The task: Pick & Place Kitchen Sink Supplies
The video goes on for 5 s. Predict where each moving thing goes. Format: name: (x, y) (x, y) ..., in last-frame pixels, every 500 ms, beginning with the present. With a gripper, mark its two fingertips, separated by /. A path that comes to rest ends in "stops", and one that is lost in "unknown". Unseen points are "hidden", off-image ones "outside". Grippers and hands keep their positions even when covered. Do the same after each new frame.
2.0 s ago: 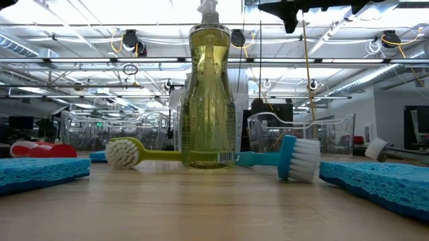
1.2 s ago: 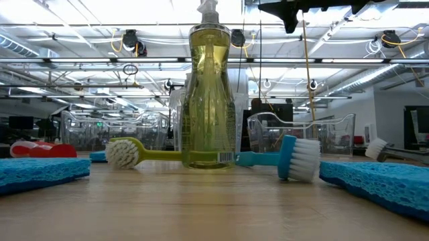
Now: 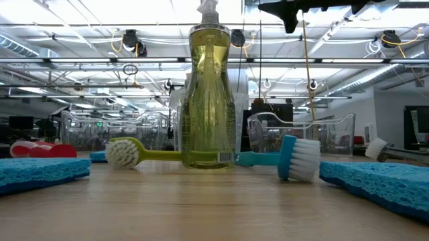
yellow dish soap bottle: hidden hidden hidden hidden (0, 74) (0, 78) (1, 80) (2, 77) (6, 68) (35, 47) (90, 21)
robot's left gripper: outside outside outside outside (19, 18)/outside (26, 17)/outside (31, 12)/outside (28, 4)/outside outside outside outside
robot's right gripper: outside/(259, 6) outside/(259, 6) outside/(259, 6) outside/(259, 6) outside/(259, 6) outside/(259, 6) outside/(259, 6) outside/(259, 6) outside/(259, 6) outside/(259, 6) outside

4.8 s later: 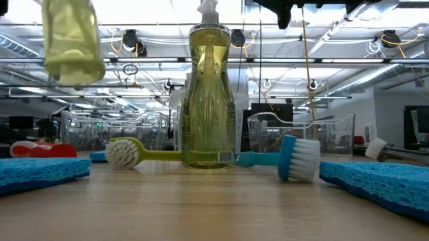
yellow dish soap bottle: (70, 28) (121, 9) (151, 8) (176, 10) (201, 12) (211, 14) (212, 16) (217, 18) (222, 21) (225, 23) (227, 27)
robot's right gripper: outside outside outside/(229, 1) outside outside outside outside outside/(203, 1) outside/(200, 4) outside/(201, 5) outside/(201, 7)

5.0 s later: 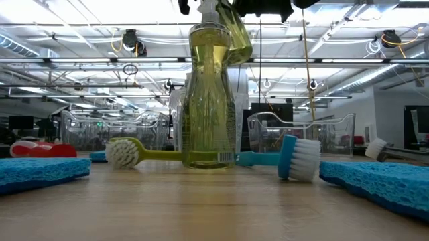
robot's left gripper: outside outside outside outside (196, 5)/outside (182, 20)/(190, 7) (170, 26)/(175, 11) (155, 26)/(157, 9) (154, 28)/(156, 10) (154, 29)/(156, 11) (152, 31)/(156, 16)
robot's right gripper: outside/(201, 7) outside/(202, 3) outside/(202, 5) (208, 0)/(206, 13) (210, 3)/(209, 13) (206, 15)/(207, 23) (201, 44)/(203, 51) (198, 62)/(201, 67) (199, 71)/(203, 75) (202, 75)/(206, 79) (202, 76)/(207, 79)

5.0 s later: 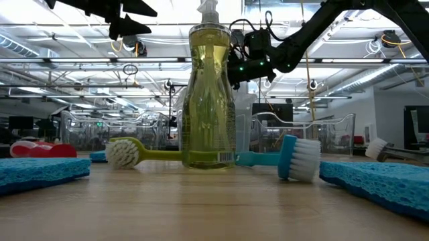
robot's right gripper: (202, 76)/(207, 79) (201, 84)/(207, 87) (201, 85)/(208, 88) (200, 86)/(209, 88) (200, 86)/(209, 89) (199, 87)/(207, 87) (199, 88)/(206, 87) (198, 88)/(207, 87) (197, 88)/(207, 87) (200, 88)/(209, 88) (203, 88)/(211, 88)

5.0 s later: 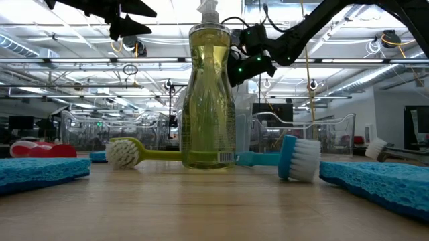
robot's left gripper: (152, 32)/(156, 16) (152, 32)/(156, 16) (152, 32)/(156, 16) (152, 32)/(156, 16) (152, 32)/(156, 16) (152, 32)/(156, 17) (152, 34)/(155, 15) (155, 21)/outside (152, 6)/outside outside outside
robot's right gripper: (202, 88)/(211, 88) (209, 85)/(217, 85) (212, 88)/(219, 86) (216, 85)/(223, 83) (238, 79)/(243, 76) (257, 65)/(262, 65) (287, 44)/(289, 50) (304, 21)/(301, 34) (315, 17)/(309, 33) (332, 5)/(325, 27) (330, 12)/(322, 35)

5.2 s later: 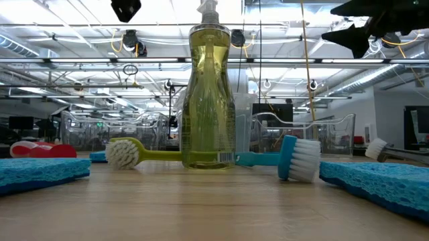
robot's left gripper: outside (174, 8)/outside (181, 44)/(175, 8) (182, 49)/(179, 5) (182, 51)/(182, 11) (183, 59)/(186, 21) (184, 64)/(189, 30) (194, 60)/(202, 30) (202, 70)/(212, 41) (207, 62)/(216, 30) (207, 45)/(215, 13)
robot's right gripper: (329, 15)/(322, 37) (328, 15)/(321, 37) (328, 14)/(321, 36) (334, 8)/(324, 30) (341, 14)/(330, 35) (334, 32)/(323, 53) stops

